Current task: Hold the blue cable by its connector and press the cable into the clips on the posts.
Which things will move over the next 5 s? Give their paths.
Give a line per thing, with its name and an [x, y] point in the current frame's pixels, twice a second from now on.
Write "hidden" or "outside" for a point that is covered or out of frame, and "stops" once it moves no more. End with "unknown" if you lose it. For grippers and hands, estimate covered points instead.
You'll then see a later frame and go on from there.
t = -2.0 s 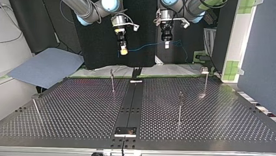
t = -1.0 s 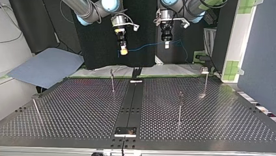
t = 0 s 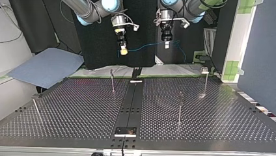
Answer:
blue cable: [162, 45] [162, 45] [161, 45] [162, 45] [161, 45] [162, 44] [163, 43] [163, 42] [164, 43] [166, 47] [168, 53]
robot's left gripper: [167, 48] [167, 48] [167, 48] [167, 48] [167, 48] [168, 46] [168, 45] [168, 45] [168, 45] [174, 50] [181, 59]
robot's right gripper: [124, 51] [124, 51] [124, 51] [124, 51] [124, 51] [124, 51] [124, 51] [128, 45] [128, 44] [131, 51] [134, 61]

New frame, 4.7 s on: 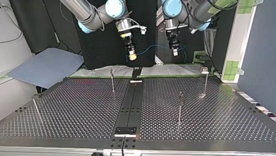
blue cable: [167, 49] [169, 55] [170, 60] [171, 63] [174, 66] [175, 68] [177, 71] [178, 75] [178, 79] [178, 82] [178, 85]
robot's left gripper: [176, 54] [184, 60] [187, 66] [186, 72] [191, 70] [194, 72] [195, 76] [198, 82] [202, 86] [197, 93] [191, 94]
robot's right gripper: [133, 55] [134, 64] [137, 68] [140, 70] [142, 76] [143, 79] [144, 82] [145, 87] [142, 91] [144, 94] [145, 96]

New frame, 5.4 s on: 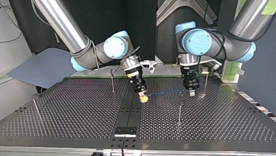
blue cable: [178, 85] [177, 87] [177, 89] [177, 92] [177, 93] [177, 93] [177, 93] [177, 90] stops
robot's left gripper: [193, 95] [191, 99] [192, 102] [193, 106] [193, 108] [192, 109] [194, 104] [193, 98] [193, 88] [189, 89] [187, 88]
robot's right gripper: [145, 96] [143, 97] [141, 98] [136, 101] [134, 104] [132, 104] [133, 104] stops

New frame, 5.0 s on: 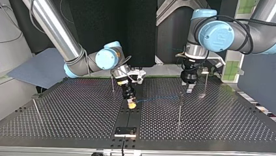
robot's left gripper: [187, 88] [185, 87] [178, 86] [174, 92] [171, 97] [170, 102] [172, 106] [172, 109] [172, 108] [172, 108] [164, 105]
robot's right gripper: [133, 103] [133, 102] [134, 102] [134, 102] [134, 102] [134, 102] [133, 103] [132, 103] [132, 103] [132, 103] [127, 96]

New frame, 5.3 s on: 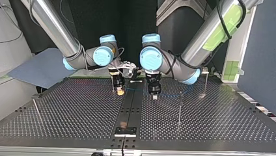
blue cable: [173, 88] [171, 86] [169, 84] [168, 81] [167, 81] [166, 80] [166, 80] [166, 81] [165, 82] [164, 82] [163, 83]
robot's left gripper: [155, 98] [146, 91] [143, 85] [136, 77] [132, 73] [128, 67] [124, 66] [122, 67] [122, 68] [121, 70] [121, 74]
robot's right gripper: [122, 90] [113, 82] [110, 73] [107, 68] [103, 68] [101, 66] [102, 66] [103, 67] [101, 67] [97, 68] [94, 69]

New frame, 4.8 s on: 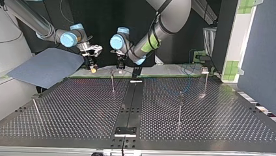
robot's left gripper: [120, 73] [120, 74] [120, 75] [120, 79] [118, 76] [118, 74] [117, 73] [116, 73] [117, 74] [117, 76] [119, 82]
robot's right gripper: [95, 69] [93, 69] [92, 70] [91, 73] [90, 72] [90, 71] [90, 73] [89, 74] stops

